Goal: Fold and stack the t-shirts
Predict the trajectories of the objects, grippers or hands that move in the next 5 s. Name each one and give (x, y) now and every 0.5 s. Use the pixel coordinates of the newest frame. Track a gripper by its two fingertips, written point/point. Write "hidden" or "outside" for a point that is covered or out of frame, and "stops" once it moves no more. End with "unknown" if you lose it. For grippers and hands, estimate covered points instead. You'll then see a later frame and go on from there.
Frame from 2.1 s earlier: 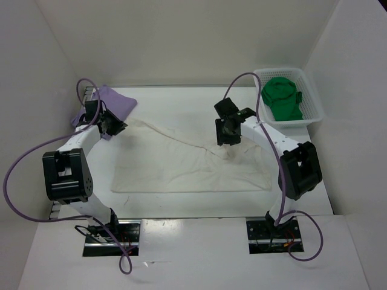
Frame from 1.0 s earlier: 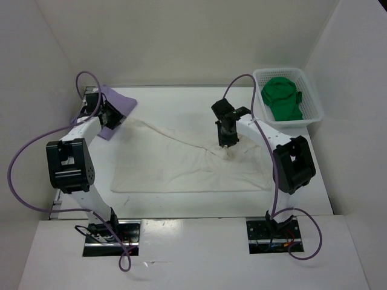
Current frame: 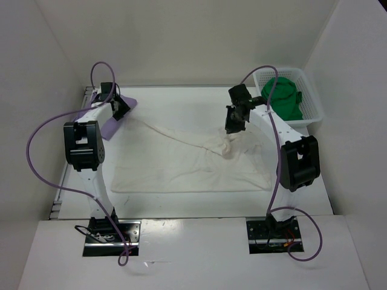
robot's left gripper: (123, 116)/(129, 111) (123, 122)/(131, 116) (131, 120)/(131, 120) (129, 119)/(129, 119) (126, 107)/(126, 107) (125, 114)/(127, 112) (125, 121)/(130, 116) (126, 119)/(130, 115) (127, 121)/(129, 118) stops
robot's right gripper: (228, 133)/(228, 133) (226, 132)/(226, 132) (225, 131)/(225, 131) (222, 117)/(222, 117) (230, 100)/(230, 100) (230, 103)/(230, 103) (229, 108)/(229, 108) (229, 108)/(229, 108) (231, 109)/(231, 109) stops

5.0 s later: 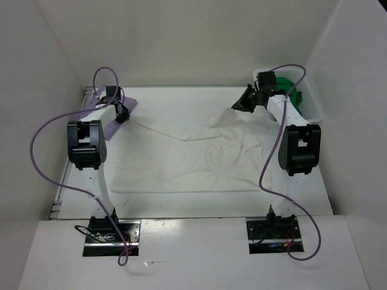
white t-shirt: (192, 154) (191, 159) (191, 165) (191, 165) stops
robot's left gripper: (128, 119)/(128, 119) (122, 120)/(122, 120) (113, 137)/(113, 137) (114, 151)/(114, 151) (110, 151)/(113, 149) (148, 144)/(150, 142) (149, 153)/(152, 151) (150, 152)/(152, 150) (151, 151)/(153, 149) (155, 142)/(157, 141) (158, 148)/(160, 147)
robot's right gripper: (233, 107)/(233, 107) (244, 119)/(244, 119) (260, 156)/(260, 156) (262, 167)/(262, 167) (253, 159)/(253, 159) (226, 153)/(232, 155) (223, 155)/(228, 156) (227, 157)/(227, 157) (215, 175)/(215, 175) (218, 164)/(218, 164) (225, 170)/(225, 170)

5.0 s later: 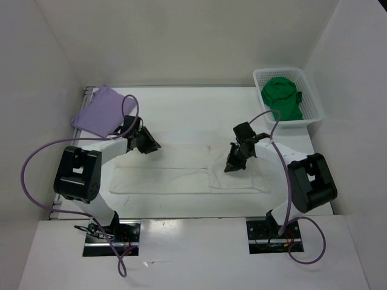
robot's left gripper: (158, 148)/(160, 147) (139, 152)/(141, 150) (129, 148)/(131, 145) (166, 155)/(168, 153) (136, 150)/(138, 147) (167, 130)/(170, 128) (201, 143)/(204, 142) (202, 147)/(205, 146) (197, 145)/(200, 143) (193, 144)/(196, 142) (189, 139)/(192, 138)
robot's right gripper: (225, 170)/(225, 170) (238, 149)/(238, 149) (242, 141)/(245, 144) (241, 156)/(241, 156) (232, 144)/(237, 148) (244, 138)/(244, 138) (245, 149)/(249, 153) (245, 154)/(245, 154) (249, 152)/(249, 152) (251, 159)/(252, 161) (244, 152)/(244, 152)

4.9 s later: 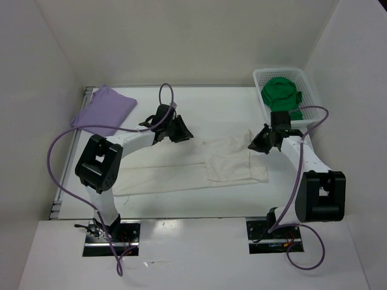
white t-shirt: (189, 164) (189, 164) (188, 165) (188, 166) (188, 166) (177, 156) (167, 143) (168, 138) (169, 136) (173, 143) (184, 152)
robot's left gripper: (190, 138)/(193, 137) (186, 149)/(189, 148) (174, 148)/(178, 146) (148, 154)/(151, 151) (138, 127)/(141, 125) (157, 134)/(158, 134) (156, 139)/(158, 138) (157, 134)/(157, 134) (157, 142)/(157, 142) (155, 142)/(159, 140) (158, 137)/(164, 134)
robot's right gripper: (249, 147)/(249, 147) (244, 166)/(244, 166) (243, 135)/(243, 135) (247, 137)/(247, 137) (230, 134)/(230, 134) (214, 136)/(214, 136) (186, 101)/(192, 103) (180, 153)/(184, 154) (171, 160)/(177, 162) (180, 164)/(180, 164) (208, 177)/(208, 177)

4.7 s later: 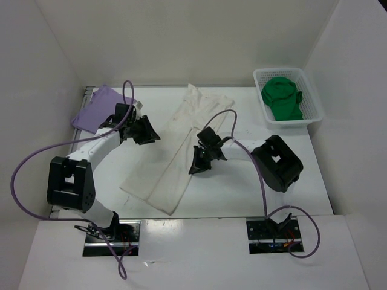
white t-shirt: (178, 150) (188, 154) (190, 155) (188, 157) (187, 159) (187, 158) (183, 153) (182, 149) (184, 152) stops
robot's left gripper: (155, 141)/(160, 138) (163, 134)/(169, 132) (178, 136)/(178, 136) (168, 146)/(174, 143) (164, 100)/(170, 96) (173, 101)/(175, 100) (172, 90)/(172, 90) (169, 84)/(169, 84) (165, 87)/(165, 86) (158, 94)/(170, 89) (148, 113)/(150, 111)
robot's right gripper: (190, 173)/(190, 173) (210, 173)/(215, 174) (218, 140)/(222, 142) (215, 124)/(221, 128) (215, 135)/(215, 135) (213, 146)/(217, 148) (213, 153)/(221, 156) (199, 182)/(209, 185) (212, 191)/(212, 191) (209, 186)/(217, 189) (215, 181)/(216, 182)

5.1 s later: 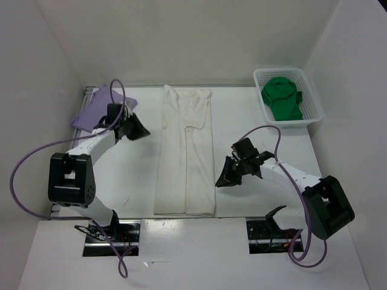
white t-shirt: (186, 152) (186, 152) (186, 152) (186, 152) (186, 152) (186, 142) (187, 132) (187, 128) (187, 126) (186, 127) (187, 133)
robot's left gripper: (149, 133)/(150, 133) (161, 172)/(162, 171) (150, 191)/(159, 183) (148, 209)/(157, 203) (153, 214)/(158, 211) (159, 194)/(159, 194) (164, 142)/(164, 142) (163, 132)/(163, 132) (159, 121)/(163, 117) (172, 157)/(174, 155) (166, 172)/(168, 171)
robot's right gripper: (216, 185)/(216, 185) (212, 177)/(212, 177) (217, 183)/(224, 188) (213, 205)/(222, 210) (211, 209)/(215, 212) (209, 192)/(209, 192) (213, 141)/(213, 141) (212, 132)/(212, 132) (211, 123)/(216, 125) (203, 157)/(203, 157) (206, 169)/(206, 169)

